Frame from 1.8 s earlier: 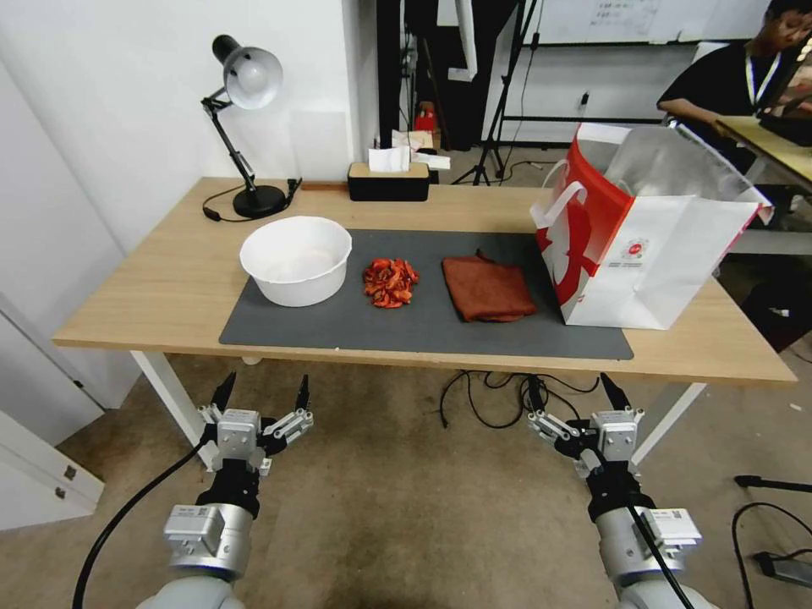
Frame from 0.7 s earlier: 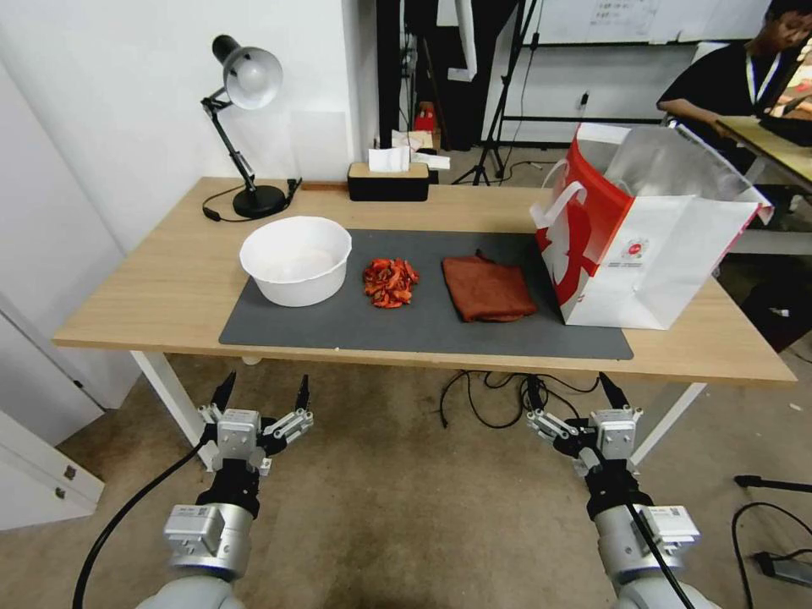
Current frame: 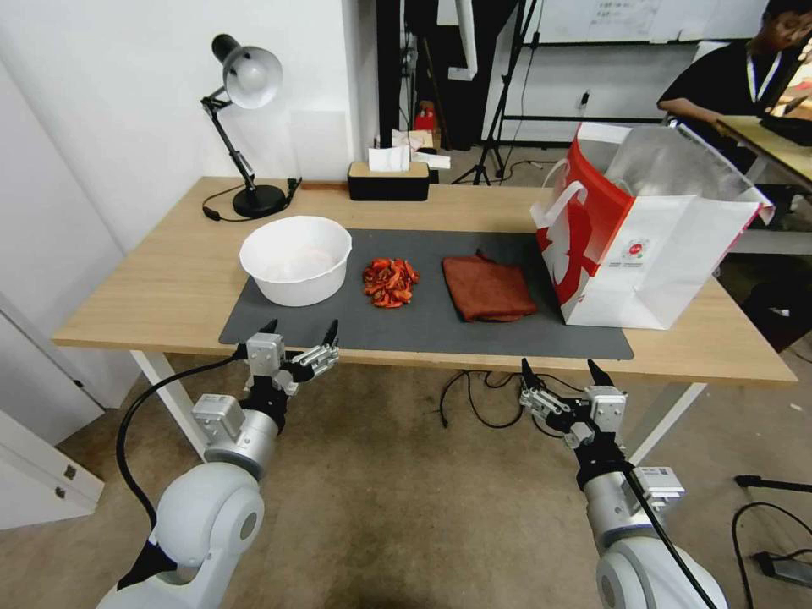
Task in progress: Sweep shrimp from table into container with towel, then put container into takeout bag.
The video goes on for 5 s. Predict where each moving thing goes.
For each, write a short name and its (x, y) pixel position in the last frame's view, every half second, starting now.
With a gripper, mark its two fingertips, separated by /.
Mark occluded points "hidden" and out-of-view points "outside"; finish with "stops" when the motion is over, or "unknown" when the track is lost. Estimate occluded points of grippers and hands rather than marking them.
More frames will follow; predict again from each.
white plastic bowl: (296, 260) (296, 260) (296, 260) (296, 260) (296, 260) (296, 260) (296, 260) (298, 256) (298, 245) (297, 241) (297, 296)
robot's left gripper: (277, 323)/(334, 324) (271, 328)/(328, 328) (245, 229)/(293, 219) (234, 225)/(281, 215) (289, 212)/(324, 242) (314, 259)/(314, 309) (301, 262)/(299, 308) (298, 273)/(295, 297) (294, 289)/(294, 289) (293, 279)/(292, 279) (278, 349)/(278, 349)
robot's right gripper: (590, 362)/(526, 360) (587, 354)/(524, 354) (582, 354)/(520, 355) (581, 359)/(520, 359) (577, 361)/(517, 362) (579, 365)/(519, 366) (580, 368)/(520, 368) (582, 372)/(523, 371) (580, 373)/(521, 371) (582, 370)/(522, 368) (575, 370)/(516, 369)

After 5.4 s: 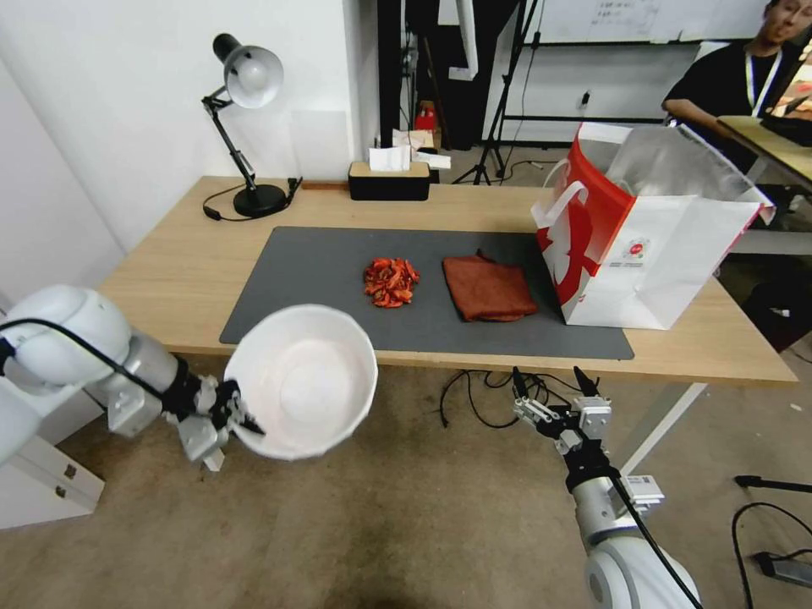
white plastic bowl: (301, 382) (325, 444) (336, 435) (347, 425) (351, 416) (349, 417) (350, 420) (352, 420) (350, 418) stops
reddish-brown towel: (487, 288) (487, 288) (487, 288) (487, 288) (487, 288) (487, 288) (486, 287) (486, 285) (480, 268) (463, 250) (439, 246)
robot's left gripper: (261, 429)/(261, 429) (278, 491)/(278, 491) (311, 476)/(311, 476) (316, 461)/(316, 461) stops
robot's right gripper: (575, 369)/(517, 369) (580, 367)/(521, 366) (548, 337)/(496, 342) (518, 274)/(469, 282) (518, 252)/(469, 262) (528, 265)/(478, 270) (520, 283)/(471, 288) (505, 292)/(476, 294) (487, 289)/(481, 289) (469, 218)/(466, 218) (433, 228)/(431, 229)

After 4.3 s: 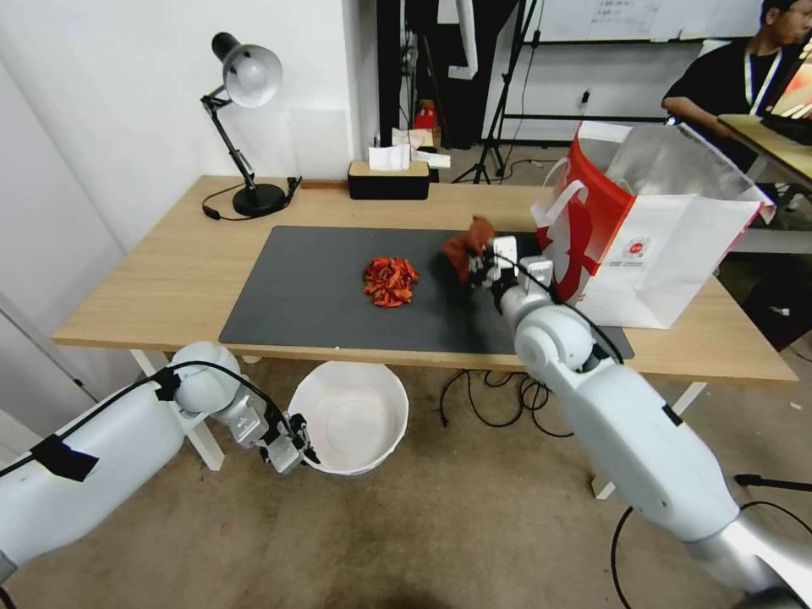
white plastic bowl: (348, 416) (346, 415) (345, 413) (344, 412) (343, 411) (341, 409) (341, 411) (339, 407) (348, 404) (366, 401) (380, 394)
reddish-brown towel: (473, 251) (449, 248) (424, 244) (404, 242) (401, 248) (400, 252) (395, 259) (395, 268) (394, 273) (390, 282) (394, 291)
pile of red shrimp: (391, 282) (391, 282) (391, 282) (391, 282) (389, 283) (386, 287) (381, 292) (378, 298) (376, 301) (372, 308) (372, 315)
robot's left gripper: (315, 461)/(315, 461) (315, 458)/(315, 458) (313, 459)/(313, 459) (314, 457)/(314, 457) (313, 456)/(313, 456) (312, 454)/(312, 454) (311, 457)/(311, 457) (310, 453)/(309, 454) (315, 451)/(315, 451) (334, 441)/(333, 441) (348, 431)/(348, 431)
robot's right gripper: (474, 249)/(471, 249) (442, 222)/(440, 223) (422, 226)/(420, 228) (411, 242)/(410, 245) (407, 259)/(406, 261) (406, 268)/(405, 270) (402, 276)/(401, 279) (404, 288)/(403, 290) (403, 293)/(402, 296) (398, 301)/(397, 303) (401, 308)/(400, 311)

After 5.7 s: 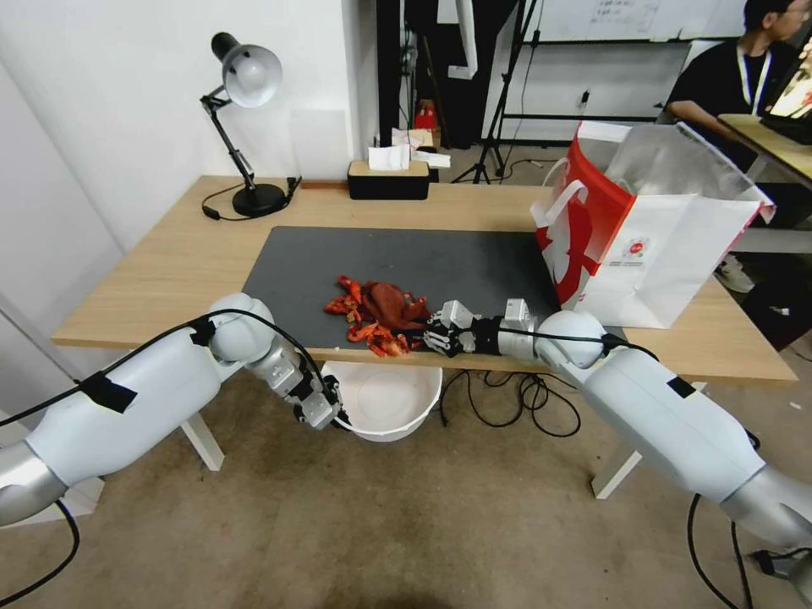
reddish-brown towel: (395, 308) (390, 318) (384, 326) (382, 335) (382, 344) (383, 339) (405, 254) (421, 250) (416, 270) (399, 287) (388, 304)
pile of red shrimp: (373, 322) (372, 331) (369, 336) (368, 341) (369, 348) (369, 349) (368, 349) (368, 349) stops
robot's right gripper: (404, 326)/(403, 329) (402, 338)/(401, 342) (396, 345)/(396, 348) (392, 354)/(391, 357) (395, 362)/(394, 365) (400, 340)/(399, 344) (419, 252)/(417, 255) (429, 248)/(427, 251) (428, 272)/(426, 275) (407, 298)/(406, 301) (399, 323)/(399, 325)

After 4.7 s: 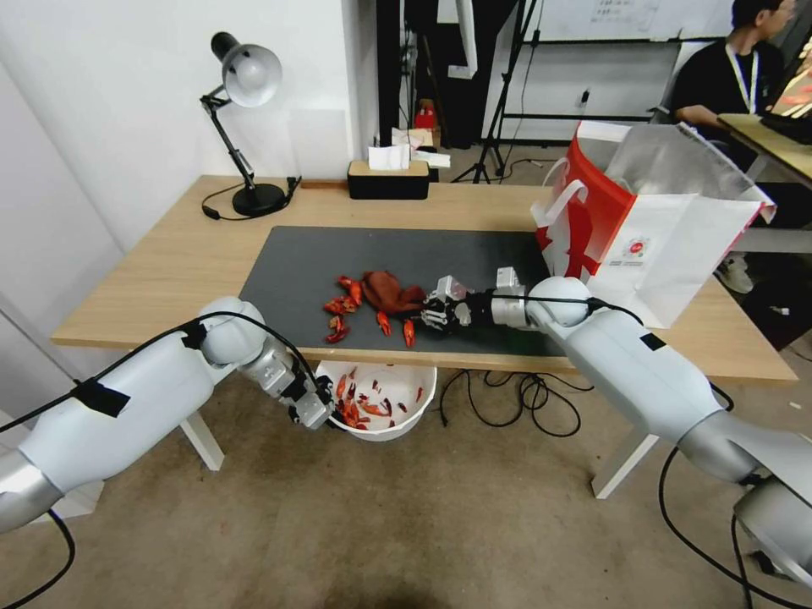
white plastic bowl: (376, 387) (378, 385) (379, 385) (383, 387) (383, 387) (383, 387) (374, 387) (363, 388) (339, 384) (328, 386) (322, 385)
reddish-brown towel: (392, 294) (386, 310) (388, 321) (388, 330) (386, 345) (386, 354) (386, 354) (379, 293) (377, 228) (367, 243) (357, 256)
pile of red shrimp: (365, 351) (361, 355) (361, 358) (360, 366) (359, 369) (358, 370) (353, 372) (346, 373) (332, 372) (326, 373) (323, 371)
robot's left gripper: (344, 426)/(343, 426) (346, 422)/(345, 422) (348, 423)/(348, 424) (351, 425)/(351, 426) (350, 424)/(350, 424) (351, 425)/(351, 425) (344, 426)/(344, 426) (335, 429)/(335, 429) (310, 426)/(310, 426) (294, 430)/(294, 431) (296, 428)/(296, 428)
robot's right gripper: (402, 309)/(401, 311) (397, 329)/(397, 332) (405, 340)/(405, 343) (403, 350)/(403, 353) (399, 362)/(398, 365) (397, 373)/(397, 376) (401, 360)/(401, 363) (395, 300)/(394, 303) (384, 229)/(382, 231) (374, 239)/(372, 241) (360, 261)/(359, 263)

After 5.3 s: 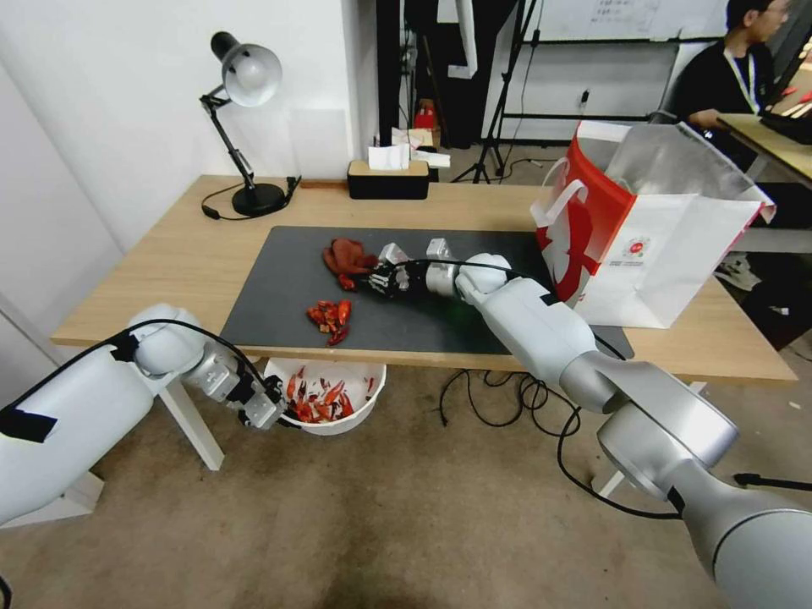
reddish-brown towel: (350, 260) (337, 276) (324, 292) (322, 303) (324, 310) (322, 317) (320, 322) (315, 330) (308, 346) (303, 350) (299, 350)
pile of red shrimp: (324, 369) (324, 367) (324, 365) (324, 367) (324, 372) (322, 378) (322, 384) (322, 388) (319, 390) (316, 394) (313, 396)
robot's right gripper: (355, 273)/(354, 275) (341, 288)/(340, 291) (333, 309)/(332, 312) (341, 319)/(341, 322) (343, 329)/(342, 332) (340, 336)/(339, 339) (337, 344)/(337, 347) (333, 350)/(333, 353) (326, 363)/(326, 366) (320, 370)/(320, 374) (308, 345)/(308, 348)

